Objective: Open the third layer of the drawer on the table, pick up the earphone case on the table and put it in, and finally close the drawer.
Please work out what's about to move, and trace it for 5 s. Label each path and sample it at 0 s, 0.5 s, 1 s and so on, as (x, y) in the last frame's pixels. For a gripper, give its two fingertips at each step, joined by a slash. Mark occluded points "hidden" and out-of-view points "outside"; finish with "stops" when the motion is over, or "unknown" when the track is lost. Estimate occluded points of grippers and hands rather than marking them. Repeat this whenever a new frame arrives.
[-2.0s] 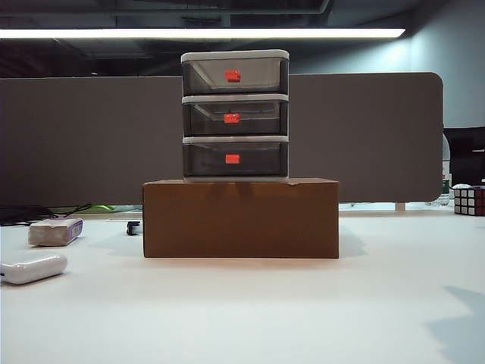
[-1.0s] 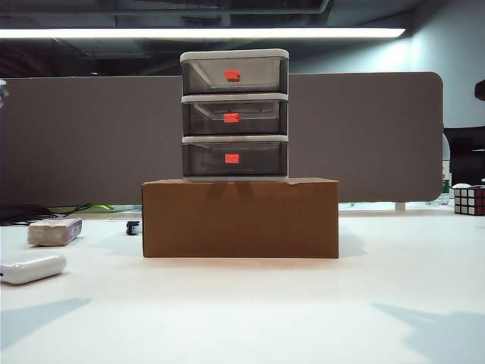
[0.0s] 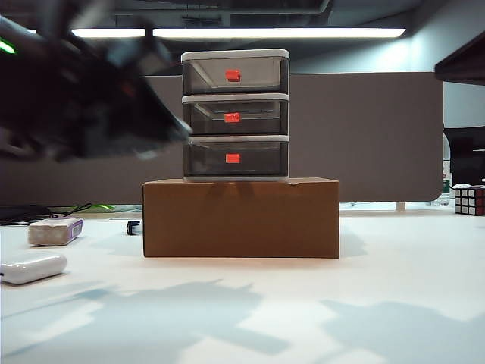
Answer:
robot's left gripper: (168, 143)/(188, 136) (201, 156)/(219, 152) (232, 159)/(251, 157) (226, 170)/(245, 170) (222, 165)/(241, 165) (228, 162)/(246, 161) (223, 159)/(241, 158) (228, 159)/(234, 159) (232, 161)/(234, 161) stops
robot's right gripper: (437, 78)/(437, 78) (384, 26)/(384, 26) (355, 144)/(355, 144) (351, 133)/(351, 133) (351, 133)/(351, 133) (351, 133)/(351, 133) (351, 133)/(351, 133) (351, 133)/(351, 133) (306, 89)/(306, 89) (264, 91)/(264, 91) (270, 95)/(270, 95)

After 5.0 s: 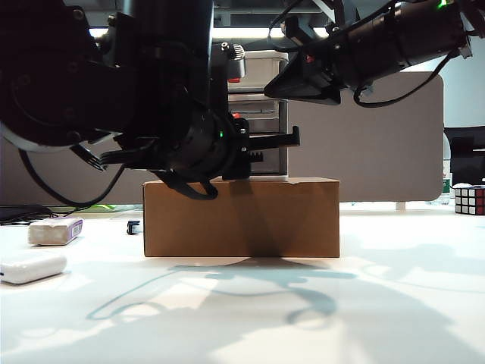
three-tier plastic drawer cabinet: (236, 115) (237, 116) (239, 116) (239, 116) (239, 116) (240, 116) (242, 116) (253, 115) stops
translucent drawer with red handle: (236, 158) (237, 158) (239, 158) (239, 158) (239, 158) (240, 158) (243, 158) (256, 157) stops
robot's left gripper: (233, 162)/(235, 161) (238, 163)/(241, 163) (231, 181)/(233, 181) (215, 176)/(241, 173) (230, 163)/(254, 159) (229, 159)/(252, 155) (241, 161)/(242, 161) (267, 159)/(270, 159) (223, 170)/(267, 170) (130, 141)/(175, 150) outside/(31, 191)
robot's right gripper: (270, 95)/(270, 95) (271, 95)/(271, 95) (272, 95)/(272, 95) (271, 98)/(271, 98) (271, 99)/(271, 99) (272, 103)/(272, 103) (272, 103)/(272, 103) (272, 103)/(272, 103) (271, 104)/(271, 104) (271, 107)/(271, 107) (271, 56)/(271, 56)

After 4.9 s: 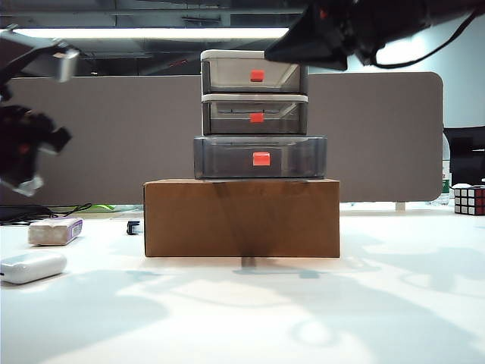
white earphone case: (33, 269) (33, 269) (33, 269) (33, 269) (37, 270) (39, 271) (51, 270) (53, 198) (174, 65) (255, 114) (286, 156)
robot's left gripper: (3, 171)/(41, 185) (2, 213)/(54, 230) (5, 249)/(55, 262) (28, 270)/(75, 280) (33, 275)/(73, 284) (22, 280)/(67, 292) (28, 284)/(51, 291) (39, 206)/(61, 209) (164, 76)/(183, 67) (255, 120)/(279, 115) (230, 120)/(265, 114)
robot's right gripper: (268, 63)/(268, 63) (277, 73)/(277, 73) (279, 81)/(279, 81) (279, 82)/(279, 82) (280, 81)/(280, 81) (280, 81)/(280, 81) (280, 81)/(280, 81) (280, 81)/(280, 81) (282, 71)/(282, 71) (293, 28)/(293, 28) (295, 26)/(295, 26)

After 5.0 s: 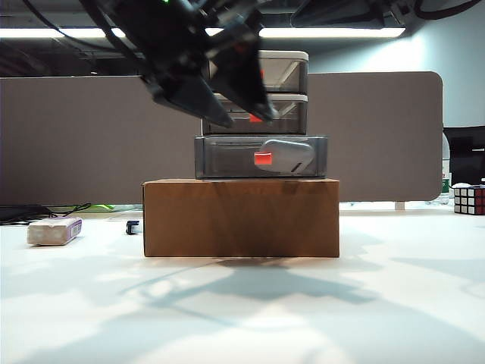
white earphone case: (286, 156) (286, 156) (286, 156) (282, 161) (278, 165) stops
robot's left gripper: (234, 124)/(271, 118) (246, 126)/(254, 121) (256, 162)/(264, 159) (258, 161)/(265, 161) (260, 157)/(266, 157) (255, 153)/(262, 154) (206, 82)/(207, 82) (60, 47)/(61, 47) (13, 99)/(14, 98) (13, 142)/(14, 141) outside
robot's right gripper: (295, 26)/(295, 26) outside (245, 38)/(245, 38) (254, 64)/(254, 64) (255, 65)/(255, 65) (255, 66)/(255, 66) outside outside (458, 56)/(458, 56) (471, 132)/(471, 132) outside

